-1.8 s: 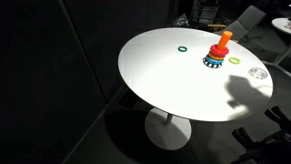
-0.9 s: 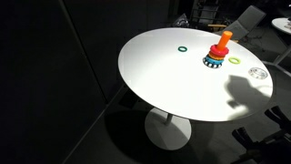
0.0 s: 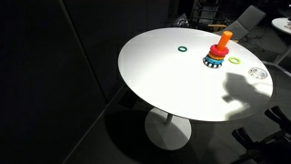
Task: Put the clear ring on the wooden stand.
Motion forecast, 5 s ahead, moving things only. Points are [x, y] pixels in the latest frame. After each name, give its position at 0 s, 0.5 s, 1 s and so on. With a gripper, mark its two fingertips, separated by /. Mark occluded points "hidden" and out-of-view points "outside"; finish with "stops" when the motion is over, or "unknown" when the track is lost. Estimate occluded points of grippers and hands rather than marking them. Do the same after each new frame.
gripper: outside outside outside outside outside outside outside/[283, 47] [287, 57]/[270, 58] [275, 64]/[259, 66] [269, 66]/[254, 68] [264, 69]/[249, 70]

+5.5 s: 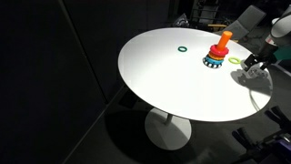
gripper: [261, 70]/[246, 71] [261, 70]/[246, 70] [262, 69]/[246, 70] [262, 68]/[247, 69] [264, 69]/[248, 70] [264, 70]/[249, 71] [265, 71]/[249, 71] [266, 71]/[250, 72] [269, 72]/[252, 72] [271, 73]/[255, 73] [272, 73]/[255, 74]

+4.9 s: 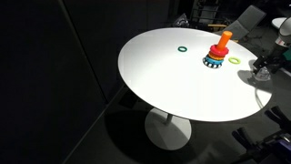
clear ring: [261, 74] [261, 74] [261, 73] [261, 73] [260, 72] [264, 63] [270, 50] [268, 39] [264, 30] [259, 22] [249, 25]
gripper: [272, 73]/[255, 74] [271, 74]/[254, 74] [269, 74]/[253, 75] [268, 75]/[253, 75] [268, 72]/[253, 73] [271, 65]/[255, 65] [277, 53]/[261, 53] [278, 38]/[261, 39] [275, 26]/[259, 27] [267, 24]/[251, 25] [253, 27]/[238, 28]

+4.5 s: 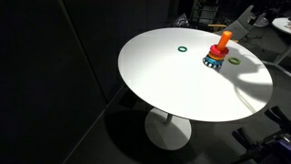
clear ring: [260, 22] [250, 25] [240, 28] [235, 31] [235, 32] [235, 33] [233, 36] [224, 38] [222, 45] stops
gripper: [267, 24]/[251, 25] [254, 27]/[239, 28] [244, 30]/[230, 31] [241, 33]/[227, 35] [242, 33]/[228, 35] [243, 33]/[228, 35] [242, 37]/[227, 40] [243, 36]/[227, 38] [246, 34]/[229, 36] [256, 27]/[238, 29] [272, 15]/[253, 18]

